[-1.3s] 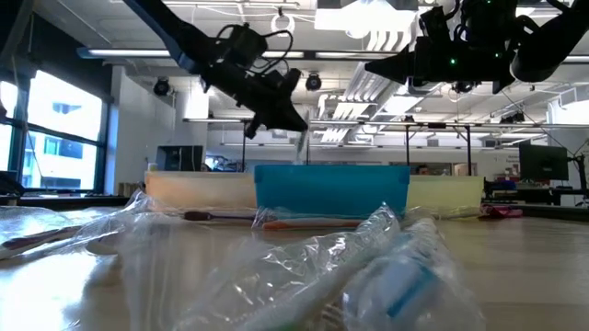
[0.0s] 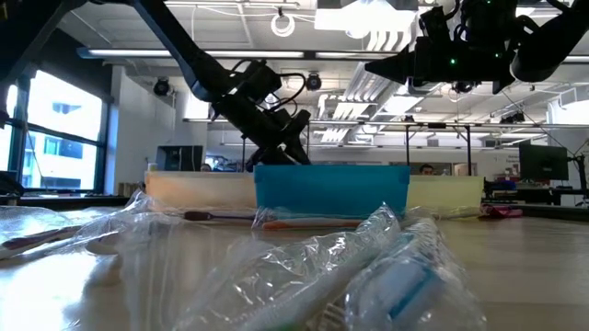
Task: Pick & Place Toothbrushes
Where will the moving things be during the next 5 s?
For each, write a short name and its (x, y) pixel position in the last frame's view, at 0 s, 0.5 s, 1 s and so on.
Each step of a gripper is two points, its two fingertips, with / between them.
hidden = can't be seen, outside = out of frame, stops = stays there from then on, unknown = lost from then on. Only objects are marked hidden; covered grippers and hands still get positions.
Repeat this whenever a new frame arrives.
robot's left gripper: (301, 172)/(309, 166) (300, 173)/(310, 166) (306, 172)/(315, 165) (289, 148)/(298, 140) (253, 101)/(257, 89) (230, 46)/(228, 26) (230, 51)/(229, 32) (230, 53)/(228, 35) (227, 78)/(227, 63) (220, 109)/(220, 97) (207, 142)/(205, 131)

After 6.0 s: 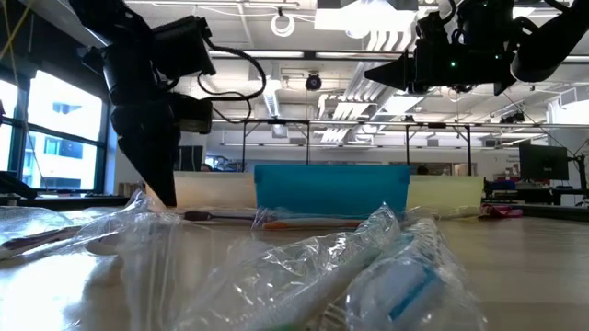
wrapped purple toothbrush: (204, 216) (203, 216) (201, 216) (196, 216) (190, 216) (184, 213) (175, 211) (170, 211) (173, 211) (190, 177) (208, 132)
teal silicone pouch: (332, 193) (332, 193) (332, 193) (332, 193) (332, 193) (332, 193) (345, 193) stops
robot's left gripper: (171, 207)/(169, 204) (163, 223)/(161, 223) (161, 225)/(158, 224) (138, 229)/(135, 229) (128, 231)/(124, 230) (125, 231)/(123, 230) (105, 231)/(105, 231) (95, 232)/(95, 232) (124, 229)/(124, 229) (161, 179)/(161, 179) (185, 140)/(185, 140)

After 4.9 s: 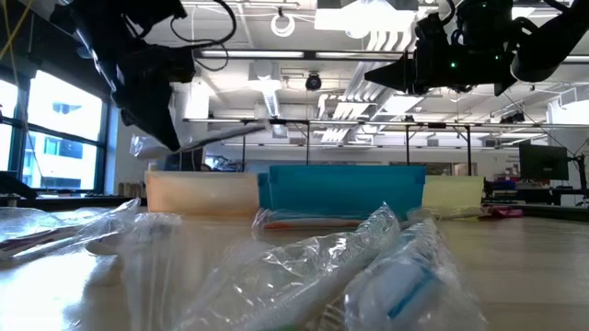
wrapped purple toothbrush: (202, 143) (236, 86) (263, 40) (266, 43) (266, 42) (267, 41) (268, 41) (268, 40) (268, 40) (269, 43) (278, 64)
robot's left gripper: (176, 149)/(176, 149) (232, 92)/(232, 92) (253, 57)/(253, 57) (255, 61)/(255, 61) (255, 62)/(255, 62) (255, 62)/(255, 62) (255, 62)/(255, 62) (253, 67)/(255, 63) (251, 69)/(255, 63) (248, 70)/(251, 64) (231, 69)/(234, 65)
robot's right gripper: (365, 77)/(365, 77) (365, 71)/(365, 71) (353, 33)/(353, 39) (295, 26)/(297, 41) (274, 7)/(273, 25) (273, 15)/(273, 24) (273, 19)/(273, 23) (273, 20)/(273, 24) (273, 19)/(273, 23) (272, 21)/(273, 25) (278, 43)/(278, 46)

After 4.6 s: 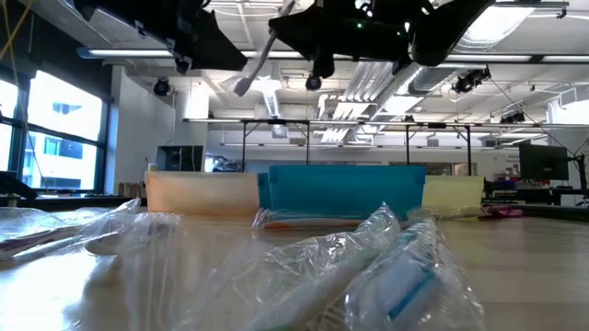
wrapped purple toothbrush: (269, 43) (281, 69) (306, 58) (364, 70) (382, 99) (393, 127) (392, 153) (391, 175) hidden hidden hidden
robot's left gripper: (243, 68)/(247, 63) (229, 74)/(233, 70) (207, 92)/(210, 87) stops
robot's right gripper: (272, 24)/(273, 28) (283, 48)/(284, 51) (305, 37)/(306, 40) (361, 49)/(362, 51) (378, 84)/(381, 86) (389, 109)/(392, 111) (389, 146)/(392, 147) (385, 153)/(390, 155) (386, 153)/(394, 156) (383, 149)/(396, 153) (383, 121)/(394, 126)

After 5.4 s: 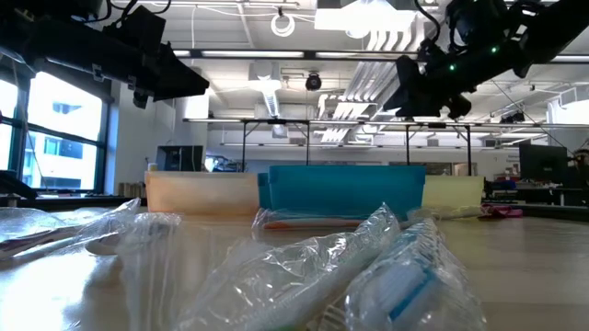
robot's right gripper: (385, 108)/(396, 114) (383, 105)/(394, 111) (379, 91)/(389, 97) (367, 45)/(370, 56) (366, 24)/(365, 28) (368, 33)/(368, 33) (401, 69)/(401, 69) (456, 153)/(456, 153) (454, 184)/(454, 184) (453, 198)/(453, 198) (447, 201)/(447, 201)

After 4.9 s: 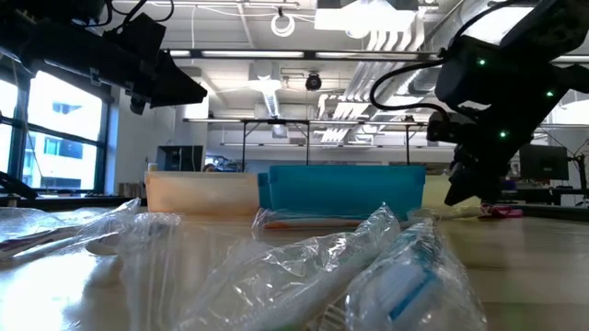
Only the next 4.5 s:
wrapped light-coloured toothbrush: (445, 213) (445, 214) (460, 216) (474, 217) (489, 219) (495, 219) stops
robot's right gripper: (448, 201)/(448, 201) (447, 212)/(447, 212) (454, 225)/(454, 225) (496, 225)/(496, 225) (500, 219)/(500, 219) (488, 185)/(488, 185) (498, 184)/(497, 184) (496, 184)/(496, 184) (506, 199)/(506, 198) (516, 227)/(515, 223)

